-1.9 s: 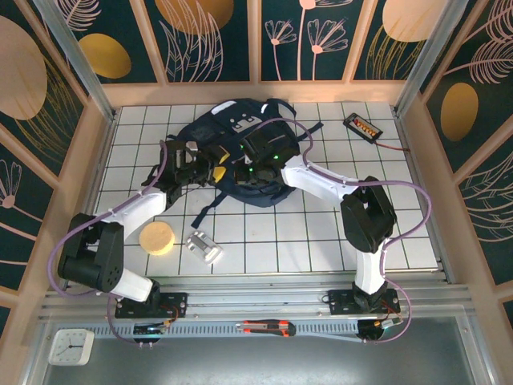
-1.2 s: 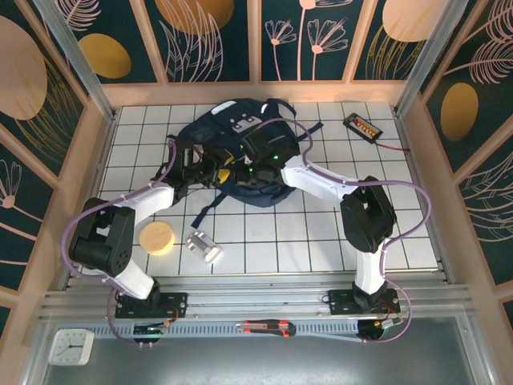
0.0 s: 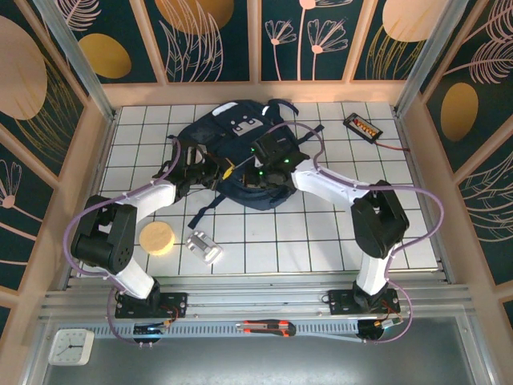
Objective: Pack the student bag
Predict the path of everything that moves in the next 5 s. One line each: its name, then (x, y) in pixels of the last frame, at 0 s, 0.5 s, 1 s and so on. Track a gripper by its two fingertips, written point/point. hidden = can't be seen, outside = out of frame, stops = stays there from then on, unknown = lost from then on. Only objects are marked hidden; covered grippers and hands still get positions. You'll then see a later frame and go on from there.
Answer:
robot's left gripper: (231, 167)/(231, 167) (232, 166)/(232, 166) (228, 166)/(229, 166) (206, 168)/(214, 157) (215, 178)/(220, 166) (225, 177)/(228, 166) (228, 174)/(228, 174) (229, 173)/(230, 172) (221, 170)/(221, 169) (202, 164)/(208, 154) (220, 170)/(224, 157)
robot's right gripper: (248, 182)/(249, 182) (262, 177)/(262, 177) (258, 178)/(258, 179) (236, 186)/(236, 186) (235, 184)/(235, 184) (235, 184)/(235, 184) (238, 185)/(238, 185) (260, 177)/(260, 177) (259, 179)/(259, 179) (238, 187)/(238, 187) (238, 187)/(238, 187)

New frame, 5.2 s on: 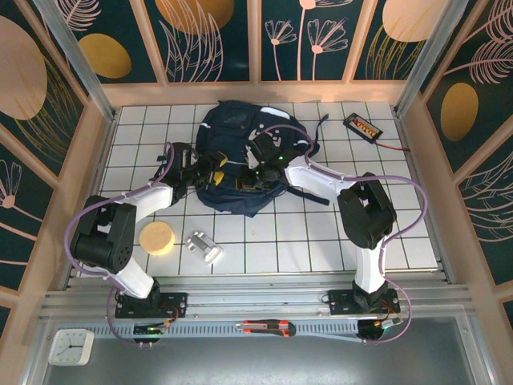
robot's left gripper: (223, 173)/(226, 160) (227, 170)/(227, 170) (224, 169)/(224, 169) (220, 164)/(220, 164) (204, 161)/(211, 148) (211, 173)/(218, 155) (219, 170)/(227, 153) (223, 170)/(229, 155) (224, 171)/(229, 161) (227, 169)/(227, 169) (227, 170)/(227, 170)
robot's right gripper: (239, 187)/(239, 187) (240, 186)/(241, 186) (260, 184)/(260, 184) (265, 182)/(265, 182) (244, 186)/(244, 186) stops

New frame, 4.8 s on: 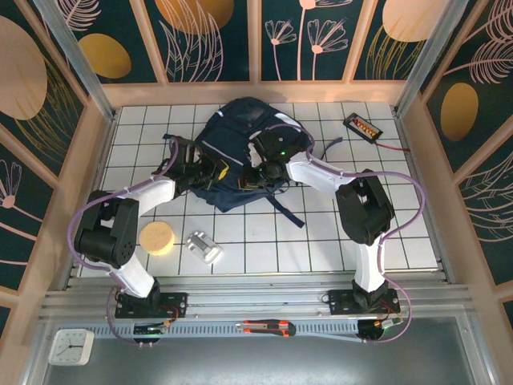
navy blue backpack: (247, 153) (247, 153) (248, 152) (248, 152) (248, 151) (249, 151) (250, 153) (250, 154) (256, 152) stops
robot's left gripper: (227, 169)/(227, 169) (227, 170)/(227, 169) (228, 167)/(228, 167) (227, 166)/(227, 166) (227, 164)/(228, 164) (231, 163)/(231, 163) (238, 168)/(238, 167) (251, 171)/(251, 171) (252, 182)/(256, 173) (233, 184)/(246, 164) (198, 177)/(217, 161)
robot's right gripper: (241, 187)/(241, 187) (241, 188)/(242, 188) (243, 186)/(243, 186) (246, 184)/(247, 184) (263, 177)/(263, 177) (267, 173)/(267, 173) (273, 171)/(274, 171) (283, 167)/(283, 167) (294, 161)/(294, 161) (301, 158)/(301, 158) (302, 155)/(317, 157)

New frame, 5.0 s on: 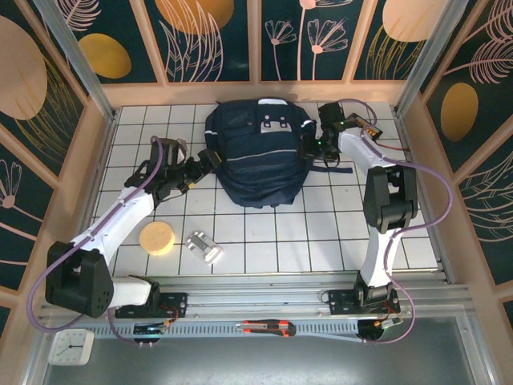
robot's left gripper: (197, 177)/(216, 161) (184, 167)/(205, 152) (157, 144)/(182, 135) (136, 156)/(167, 150) (125, 174)/(159, 171) (130, 188)/(162, 188) (130, 192)/(160, 188) (139, 184)/(167, 179) (141, 169)/(168, 164) (140, 176)/(168, 172) (139, 176)/(167, 172)
robot's right gripper: (302, 155)/(317, 157) (306, 132)/(328, 139) (318, 97)/(343, 102) (335, 109)/(366, 103) (346, 140)/(375, 139) (347, 174)/(372, 179) (346, 167)/(371, 171) (344, 165)/(369, 169) (344, 163)/(368, 166) (339, 162)/(363, 165) (333, 164)/(357, 164)

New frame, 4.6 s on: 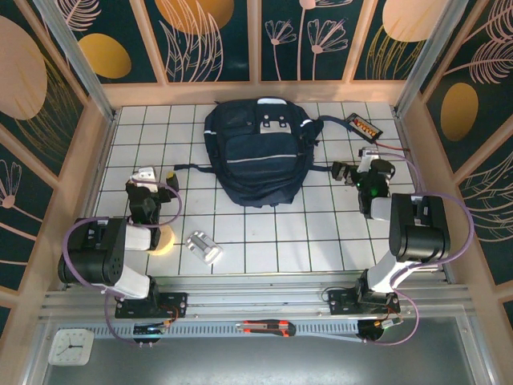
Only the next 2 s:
robot's right gripper: (337, 162)/(362, 164) (333, 164)/(358, 165) (341, 181)/(367, 183) (346, 169)/(373, 171) (345, 170)/(372, 172)

